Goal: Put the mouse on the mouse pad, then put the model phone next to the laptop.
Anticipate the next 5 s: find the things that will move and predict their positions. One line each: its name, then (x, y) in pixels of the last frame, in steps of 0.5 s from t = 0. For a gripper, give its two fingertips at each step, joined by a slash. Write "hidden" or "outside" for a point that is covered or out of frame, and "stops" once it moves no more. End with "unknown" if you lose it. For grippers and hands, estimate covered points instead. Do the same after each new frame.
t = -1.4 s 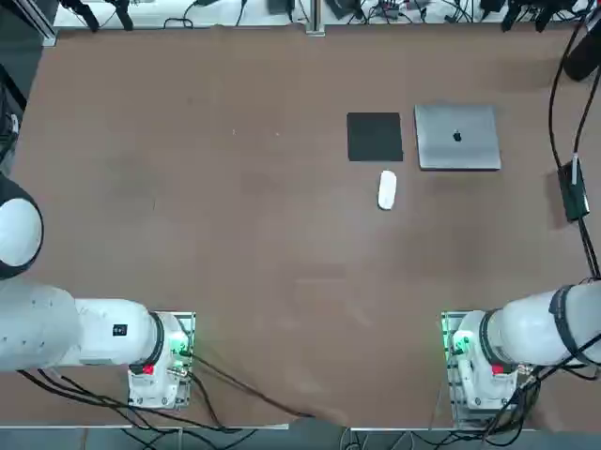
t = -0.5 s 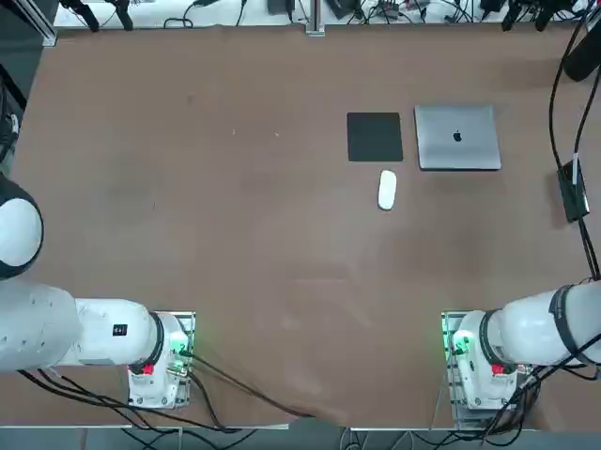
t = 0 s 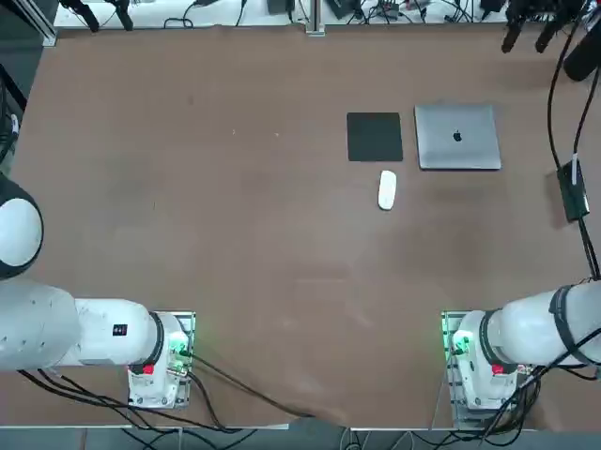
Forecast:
white computer mouse: (387, 190) (387, 190) (387, 190) (387, 190) (387, 190) (387, 190) (387, 190) (387, 190) (387, 190) (385, 186) (389, 160)
right gripper: (505, 52)/(540, 52) (458, 91)/(489, 95) (411, 130)/(439, 139) (386, 158)/(411, 168) (384, 175)/(408, 185) (379, 181)/(402, 191) (377, 184)/(399, 194) (374, 185)/(397, 195) (376, 187)/(396, 196) (374, 184)/(394, 193) (378, 157)/(398, 166)

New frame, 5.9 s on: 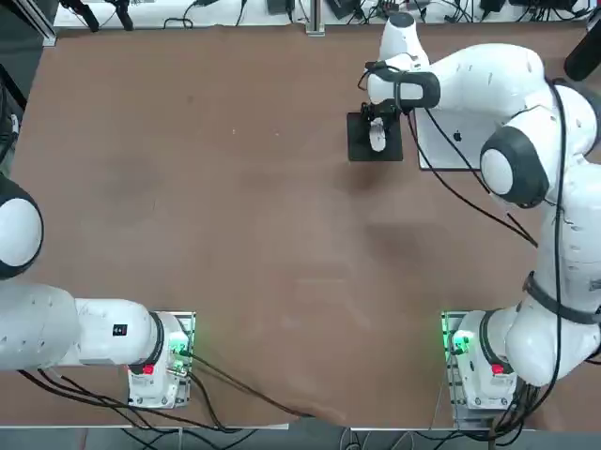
right gripper: (367, 127)/(387, 132) (363, 124)/(387, 128) (365, 118)/(390, 120) (405, 110)/(429, 110) (475, 104)/(503, 106) (533, 108)/(563, 112) (552, 142)/(579, 151) (571, 175)/(595, 189) (570, 181)/(587, 193) (570, 186)/(580, 195) (571, 187)/(577, 193)

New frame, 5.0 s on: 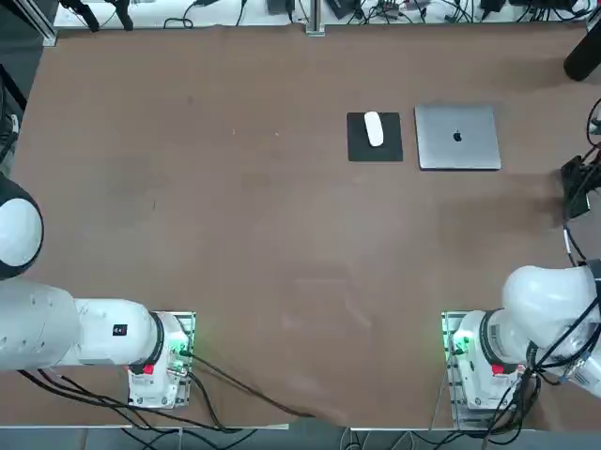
dark green model phone: (576, 188) (571, 161) (537, 120) (531, 125) (525, 130) (520, 135) (516, 139) (516, 140) (516, 143) stops
right gripper: (571, 187)/(577, 193) (566, 163)/(571, 169) (530, 124)/(534, 128) (525, 130)/(529, 134) (520, 135)/(524, 139) (515, 140)/(519, 144) (512, 143)/(516, 147) (515, 143)/(520, 148) (529, 140)/(539, 145) (544, 137)/(557, 143) (541, 115)/(558, 122)

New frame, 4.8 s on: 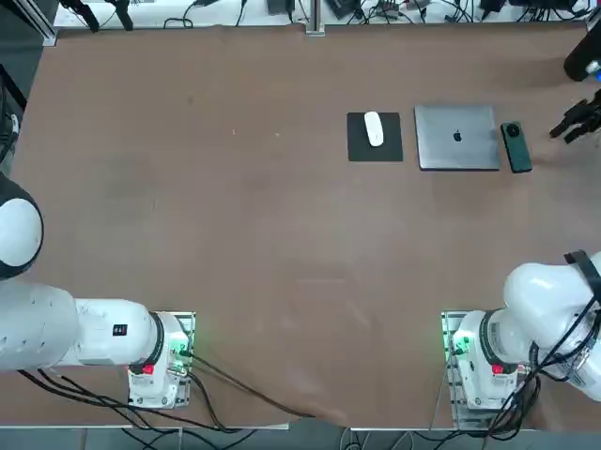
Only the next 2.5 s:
right gripper: (551, 135)/(566, 142) (531, 96)/(550, 101) (510, 56)/(535, 61) (500, 39)/(529, 42) (500, 44)/(532, 43) (501, 46)/(534, 44)

